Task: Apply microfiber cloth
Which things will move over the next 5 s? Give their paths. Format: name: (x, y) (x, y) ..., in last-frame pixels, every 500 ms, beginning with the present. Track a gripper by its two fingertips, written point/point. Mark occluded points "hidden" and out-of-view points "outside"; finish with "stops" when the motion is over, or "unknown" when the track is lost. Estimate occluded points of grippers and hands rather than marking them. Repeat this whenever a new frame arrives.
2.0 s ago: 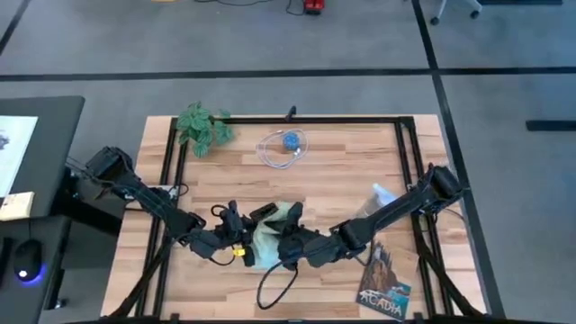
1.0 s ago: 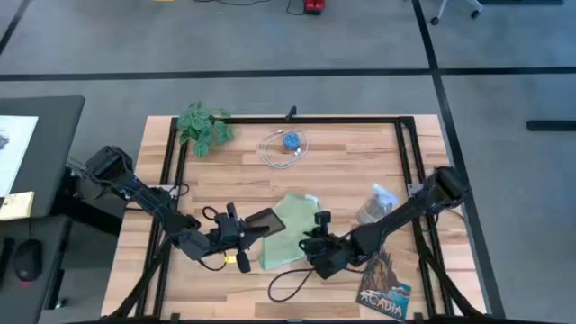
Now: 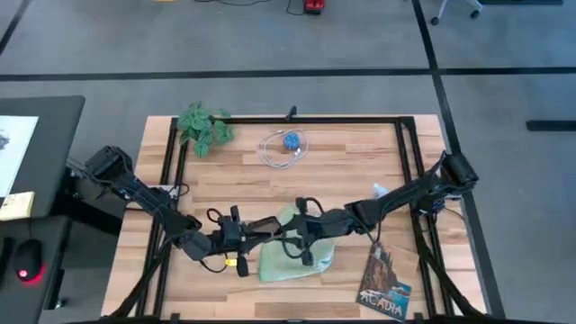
black smartphone: (266, 228) (280, 233) (293, 238) (292, 235) (291, 234) (292, 234) (296, 231) (297, 229) (299, 225) (300, 227) (312, 241)
green microfiber cloth: (295, 245) (294, 244) (293, 243) (293, 242) (293, 242) (291, 240) (288, 237) (286, 237) (288, 239) (288, 234) (285, 219)
left gripper: (268, 229)/(272, 235) (273, 241)/(273, 252) (278, 252)/(274, 268) (284, 248)/(290, 262) (289, 245)/(304, 256) (288, 240)/(300, 246) (288, 233)/(293, 237) (287, 230)/(292, 234) (285, 227)/(289, 230) (285, 223)/(290, 228) (287, 219)/(290, 225)
right gripper: (275, 229)/(275, 239) (284, 233)/(284, 241) (293, 237)/(292, 242) (293, 234)/(292, 240) (292, 233)/(291, 238) (294, 233)/(292, 238) (298, 230)/(296, 235) (300, 228)/(298, 233) (303, 226)/(300, 231) (306, 228)/(304, 233) (319, 242)/(317, 247)

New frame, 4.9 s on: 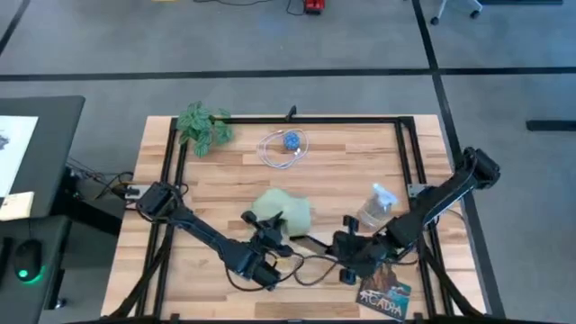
black smartphone: (311, 244) (317, 231) (312, 231) (311, 230) (310, 229) (308, 227) (303, 225) (293, 229) (290, 233) stops
green microfiber cloth: (282, 214) (296, 238) (298, 260) (298, 253) (300, 249) (301, 241) (299, 228) (298, 229) (298, 230) stops
left gripper: (282, 212)/(285, 220) (300, 241)/(303, 247) (293, 243)/(297, 262) (292, 229)/(298, 244) (291, 243)/(296, 252) (289, 248)/(293, 254) (279, 233)/(283, 243) (265, 232)/(271, 246) (267, 239)/(273, 253) (273, 235)/(278, 249) (274, 234)/(278, 247)
right gripper: (318, 246)/(316, 250) (323, 232)/(321, 237) (319, 233)/(318, 237) (319, 232)/(317, 237) (317, 231)/(315, 236) (316, 229)/(314, 234) (310, 227)/(308, 232) (297, 229)/(295, 234) (292, 232)/(291, 237) (303, 231)/(301, 238) (306, 235)/(303, 242)

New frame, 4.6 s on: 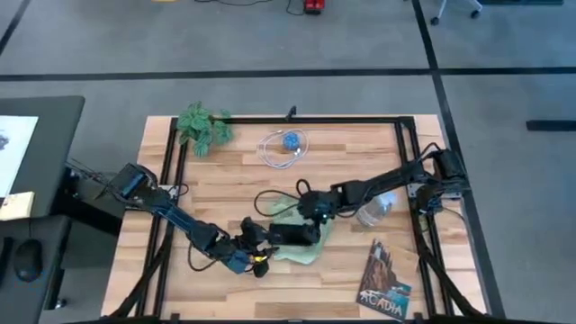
black smartphone: (291, 235) (291, 238) (291, 242) (290, 248) (296, 236) (292, 235) (289, 236) (283, 239) (260, 232) (253, 232) (258, 231)
left gripper: (275, 234)/(279, 248) (274, 234)/(278, 247) (274, 233)/(278, 247) (267, 225)/(272, 239) (270, 235)/(275, 248) (282, 233)/(290, 249) (284, 235)/(289, 245) (283, 238)/(285, 242) (260, 231)/(262, 235) stops
right gripper: (306, 230)/(304, 238) (306, 236)/(303, 243) (305, 241)/(302, 248) (303, 248)/(300, 255) (308, 236)/(306, 241) (303, 236)/(301, 241) (302, 230)/(301, 239) (304, 223)/(304, 237) (308, 220)/(307, 238) (311, 223)/(311, 232) (300, 235)/(301, 240)

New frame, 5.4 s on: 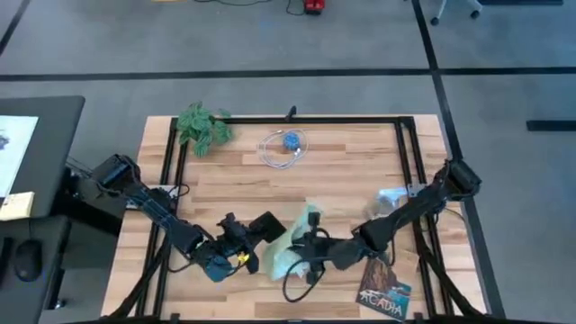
green microfiber cloth: (291, 243) (283, 245) (283, 248) (293, 236) (287, 246) (276, 247) (275, 249) (277, 251) (283, 252) stops
right gripper: (288, 247)/(290, 250) (267, 241)/(269, 245) (283, 232)/(284, 236) (283, 224)/(284, 228) (287, 236)/(289, 240) (271, 228)/(273, 231) (270, 232)/(272, 235) (276, 235)/(278, 239) (283, 238)/(284, 242) (275, 241)/(276, 245) (280, 233)/(282, 237)

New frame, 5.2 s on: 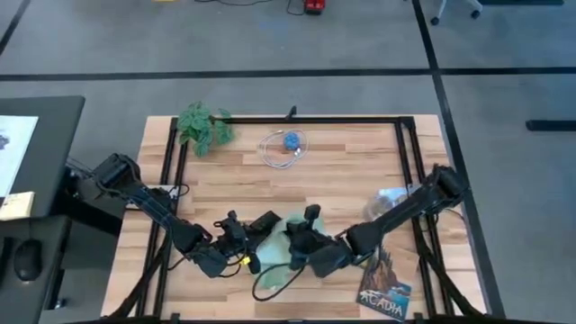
black smartphone: (265, 227) (264, 229) (263, 229) (263, 229) (263, 228) (263, 226) (264, 228) (265, 229) (267, 227) (270, 234) (275, 240)
green microfiber cloth: (284, 248) (278, 246) (274, 243) (276, 246) (277, 245) (278, 247) (279, 248) (279, 248) (281, 245) (285, 238) (286, 242)
left gripper: (265, 228)/(268, 232) (265, 229)/(267, 233) (264, 229)/(266, 234) (264, 229)/(266, 233) (264, 228)/(266, 233) (264, 227)/(267, 232) (264, 229)/(267, 233) (265, 229)/(267, 234) (266, 228)/(269, 232) (269, 234)/(272, 238) (275, 239)/(277, 243)
right gripper: (283, 230)/(284, 234) (277, 233)/(279, 237) (269, 226)/(271, 229) (274, 236)/(275, 239) (265, 236)/(267, 239) (276, 233)/(278, 236) (282, 236)/(284, 239) (277, 239)/(279, 243) (284, 236)/(285, 239) (295, 236)/(298, 240) (309, 239)/(311, 256)

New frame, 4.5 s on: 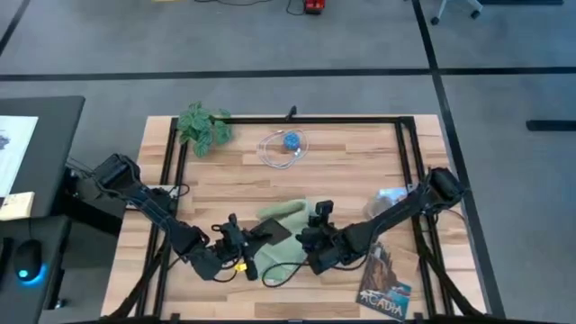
black smartphone: (270, 234) (275, 240) (281, 270) (281, 270) (281, 273) (287, 262) (291, 247) (293, 239) (289, 236) (278, 236) (278, 231)
left gripper: (269, 234)/(272, 238) (275, 239)/(277, 243) (281, 265)/(280, 270) (281, 265)/(280, 270) (283, 263)/(278, 274) (285, 245)/(281, 262) (294, 235)/(294, 251) (296, 233)/(299, 243) (284, 234)/(286, 239) (269, 239)/(272, 243) (270, 236)/(273, 240)
right gripper: (295, 236)/(298, 240) (309, 239)/(311, 256) (303, 254)/(318, 265) (286, 261)/(290, 274) (283, 264)/(284, 269) (288, 256)/(290, 261) (291, 244)/(293, 249) (291, 237)/(294, 245) (299, 231)/(303, 245) (305, 225)/(306, 244) (297, 224)/(295, 241)

